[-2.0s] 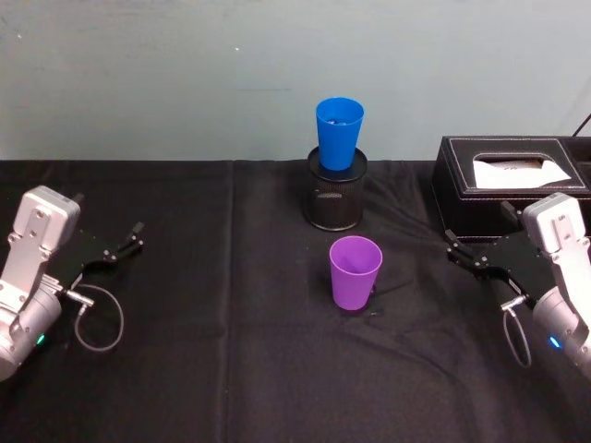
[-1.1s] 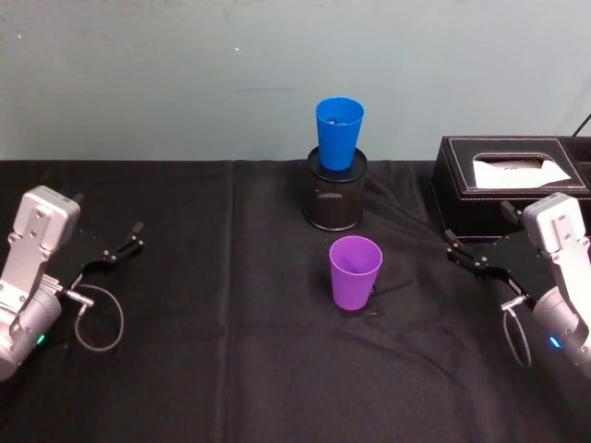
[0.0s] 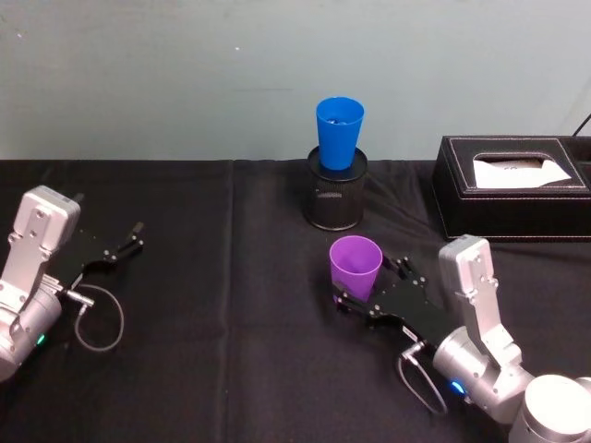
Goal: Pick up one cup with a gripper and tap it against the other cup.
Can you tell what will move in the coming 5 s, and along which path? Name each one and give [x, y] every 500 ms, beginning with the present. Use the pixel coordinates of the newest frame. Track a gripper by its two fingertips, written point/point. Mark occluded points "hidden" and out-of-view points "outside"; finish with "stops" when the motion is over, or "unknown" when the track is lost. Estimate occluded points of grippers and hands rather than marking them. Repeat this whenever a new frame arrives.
purple plastic cup: [355, 271] [354, 264] [355, 255] [364, 237] [369, 226] stops
robot's right gripper: [335, 284]/[380, 256] [327, 269]/[368, 246] [332, 243]/[367, 222] [343, 222]/[379, 202] stops

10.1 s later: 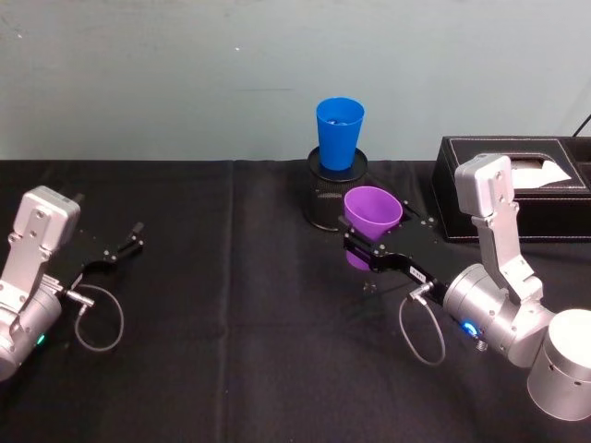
purple plastic cup: [369, 226] [369, 226] [369, 226] [369, 226] [369, 226] [369, 226] [370, 220] [352, 187] [340, 170] [341, 161] [342, 160]
robot's right gripper: [342, 222]/[378, 202] [342, 222]/[378, 202] [342, 222]/[378, 202] [342, 222]/[378, 202] [342, 222]/[378, 202] [342, 222]/[378, 202] [343, 215]/[378, 195] [325, 182]/[359, 165] [314, 162]/[347, 149] [317, 151]/[350, 139] [317, 152]/[350, 140]

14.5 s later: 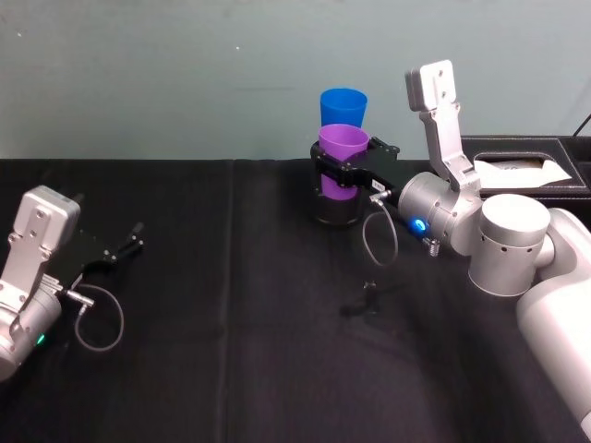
purple plastic cup: [342, 161] [342, 161] [342, 161] [342, 161] [342, 161] [342, 161] [342, 161] [342, 161] [343, 175] [345, 211] [348, 247]
robot's right gripper: [317, 152]/[350, 140] [317, 152]/[350, 140] [317, 152]/[350, 140] [317, 152]/[350, 140] [317, 152]/[350, 140] [317, 152]/[350, 140] [317, 152]/[350, 140] [317, 152]/[350, 140] [317, 152]/[350, 140] [317, 172]/[351, 159] [322, 238]/[356, 219]

